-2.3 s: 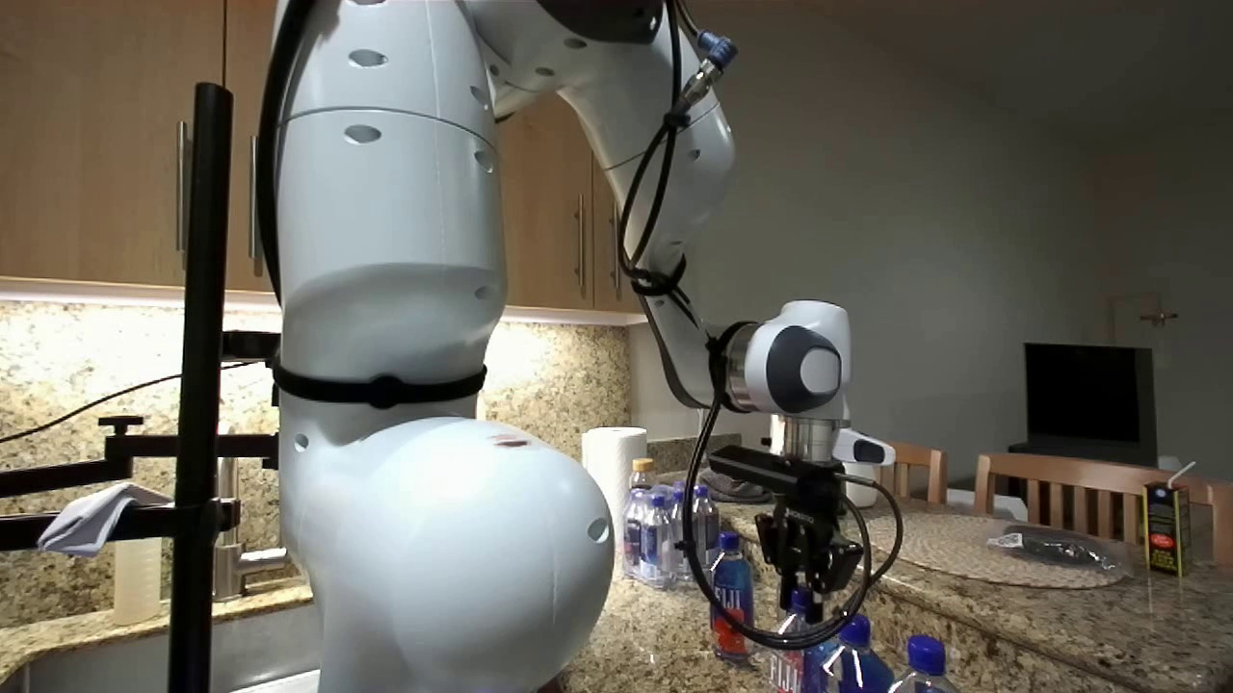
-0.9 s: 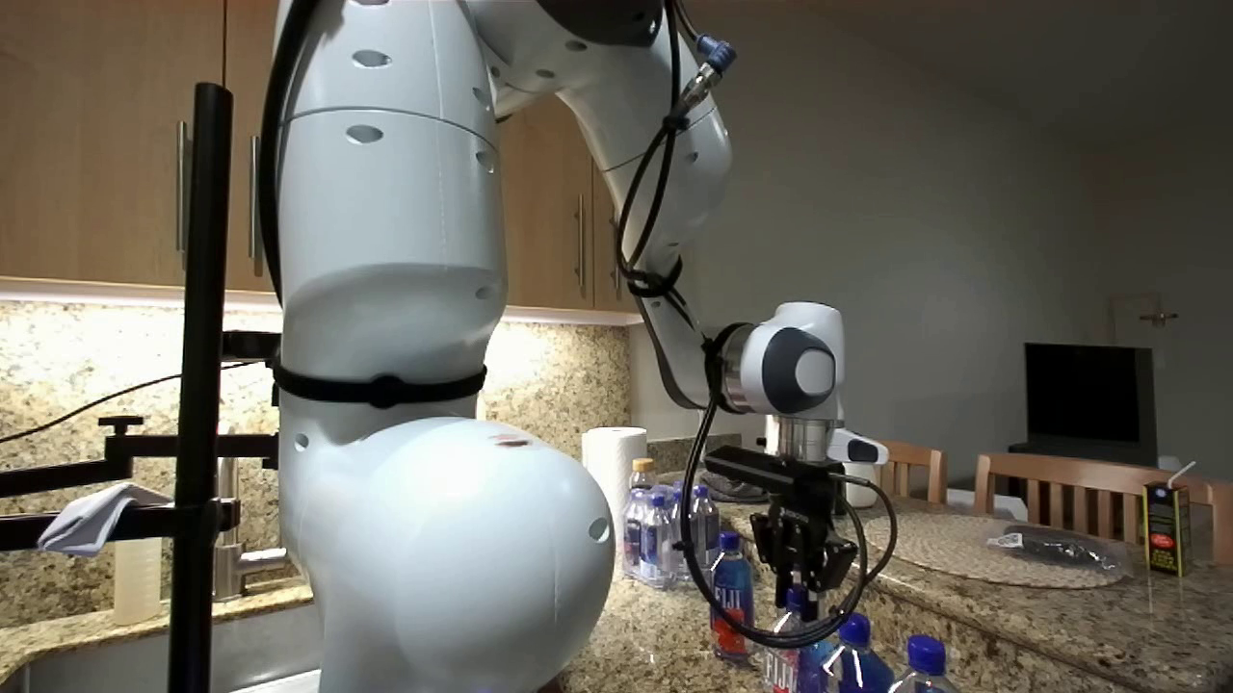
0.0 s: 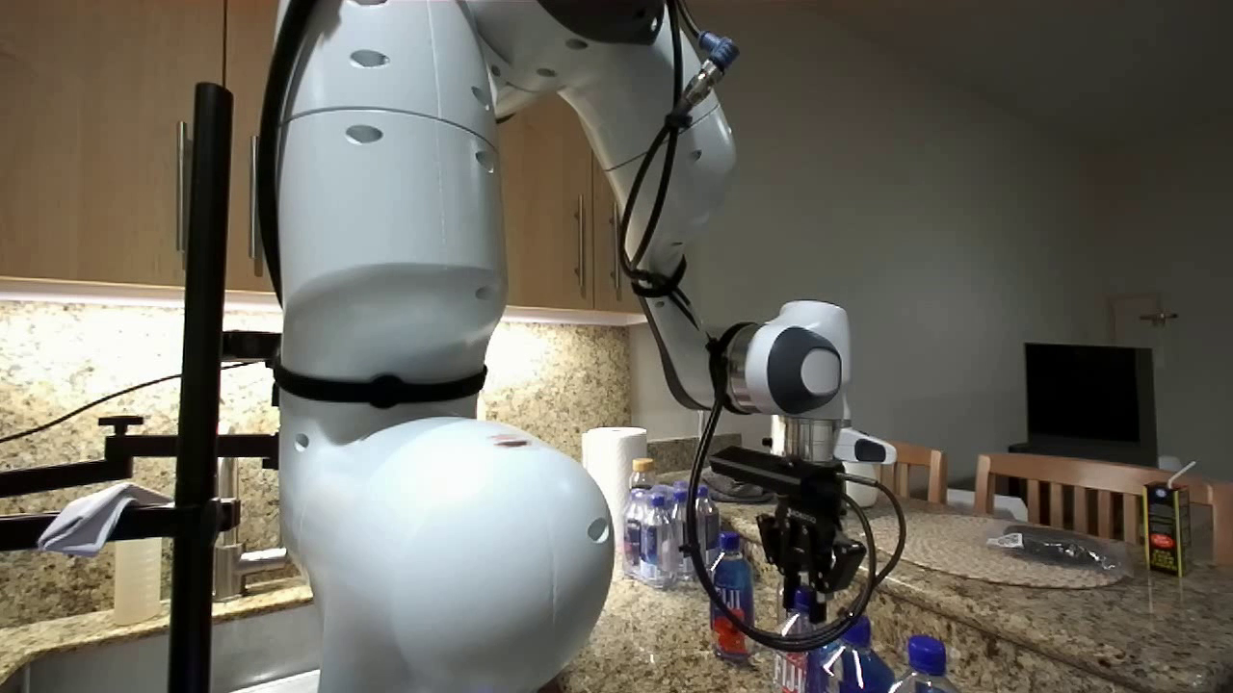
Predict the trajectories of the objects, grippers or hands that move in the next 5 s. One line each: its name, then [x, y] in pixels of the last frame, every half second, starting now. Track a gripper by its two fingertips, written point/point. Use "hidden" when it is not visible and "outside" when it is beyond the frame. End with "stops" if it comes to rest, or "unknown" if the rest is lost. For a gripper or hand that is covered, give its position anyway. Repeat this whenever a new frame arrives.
gripper: [816, 622]/[794, 610] [816, 622]/[794, 610] [816, 622]/[793, 611] [824, 623]/[787, 605] [838, 620]/[776, 590] [847, 597]/[784, 573] [869, 565]/[804, 550] [856, 551]/[794, 545] [838, 558]/[777, 551] [830, 572]/[770, 563] [818, 577]/[786, 572]

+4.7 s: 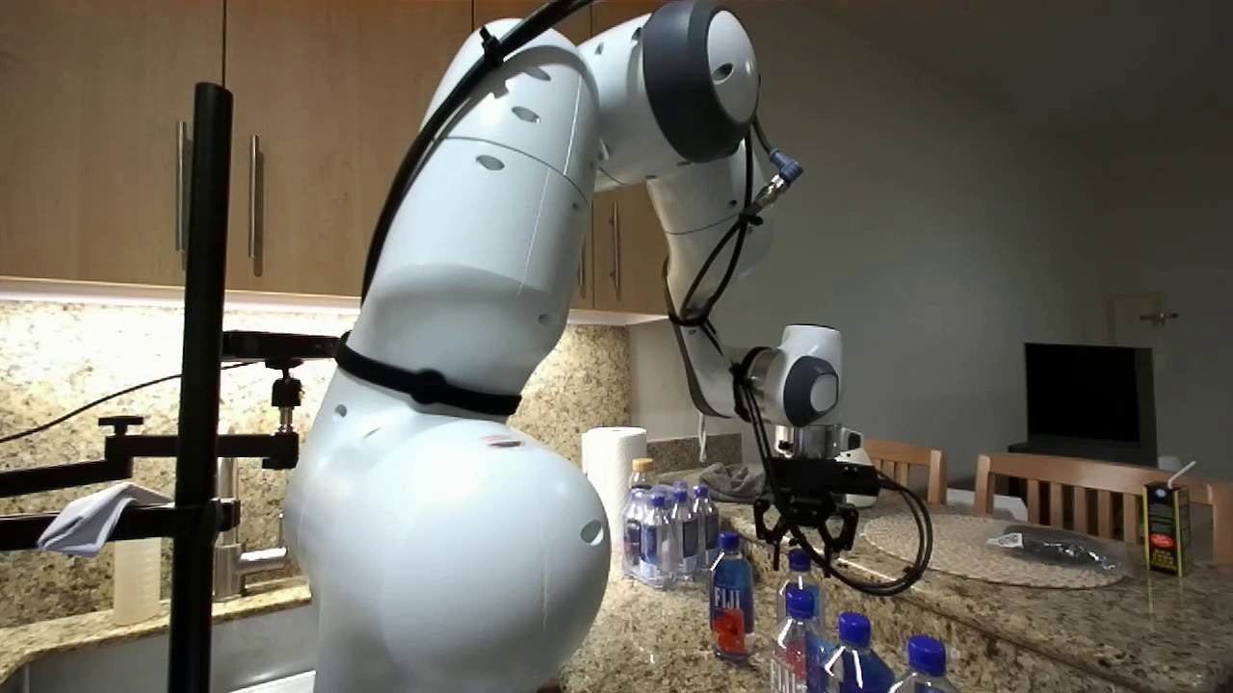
Fiji water bottle with blue cap: [799, 622] [802, 621] [801, 615] [799, 605] [799, 599] [791, 600] [778, 610] [772, 628] [769, 633] [765, 637] [762, 641]
gripper: [825, 575]/[776, 568] [816, 573]/[793, 570] [812, 573]/[788, 569] [811, 550]/[788, 549] [811, 549]/[788, 548] [806, 547]/[783, 546] [787, 562]/[766, 559] [789, 578]/[770, 573] [785, 585]/[766, 579] stops

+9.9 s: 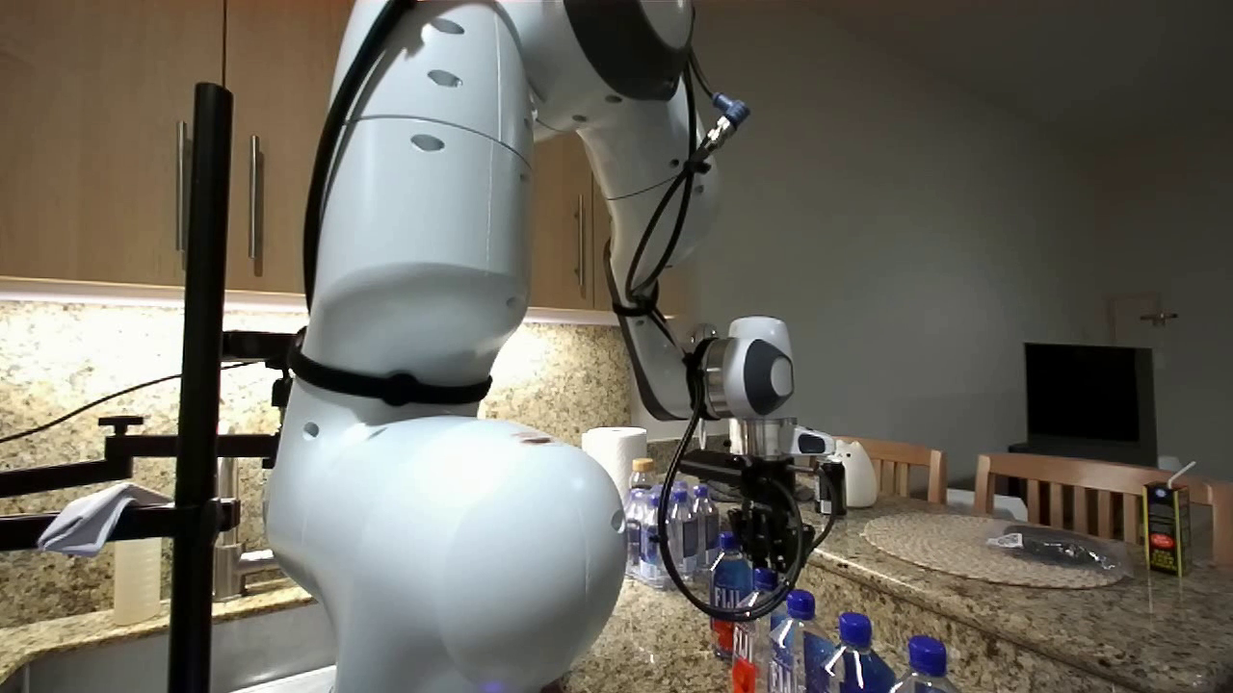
gripper: [781, 600]/[764, 592] [781, 600]/[764, 592] [780, 600]/[763, 592] [782, 619]/[753, 605] [782, 617]/[755, 604] [789, 622]/[746, 601] [793, 619]/[746, 596] [796, 609]/[750, 586] [800, 583]/[754, 561] [795, 547]/[744, 532] [766, 530]/[713, 518]

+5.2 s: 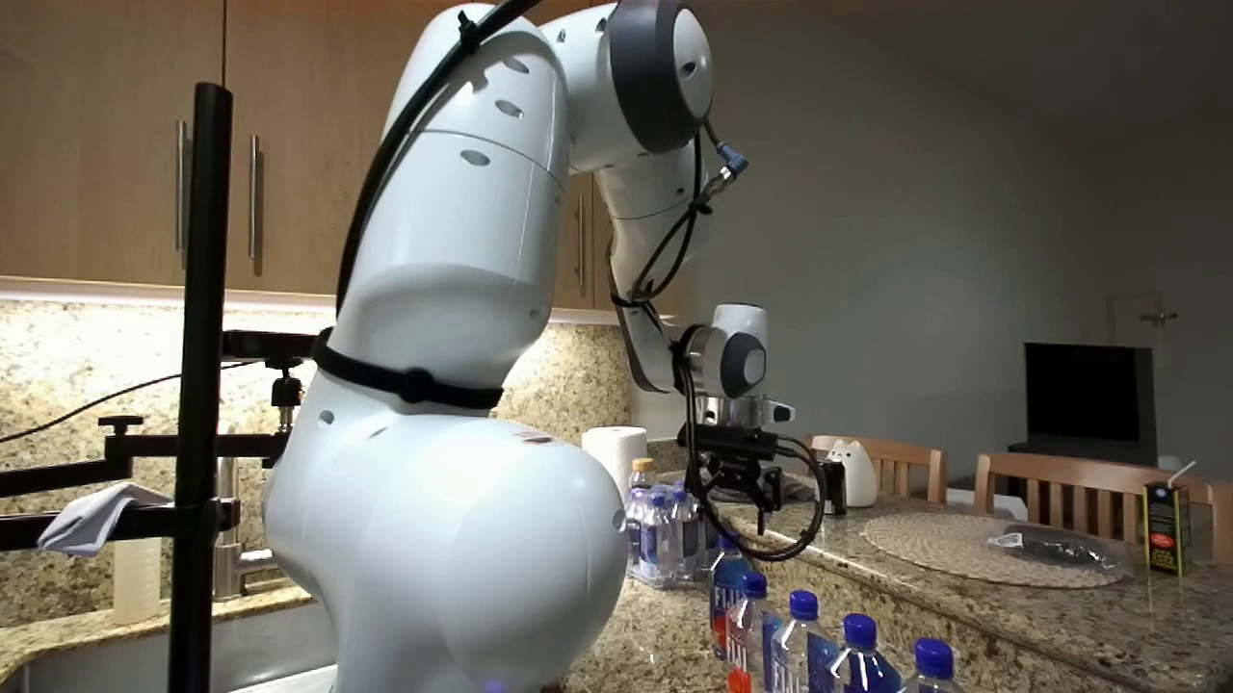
Fiji water bottle with blue cap: [730, 602] [730, 602] [731, 602] [735, 602] [737, 603] [735, 606] [732, 614] [729, 622] [726, 629] stops
gripper: [758, 534]/[705, 522] [754, 556]/[704, 549] [748, 554]/[724, 552] [745, 554]/[724, 552] [748, 555]/[728, 553] [748, 555]/[728, 553] [736, 571]/[716, 566] [738, 577]/[719, 572] stops

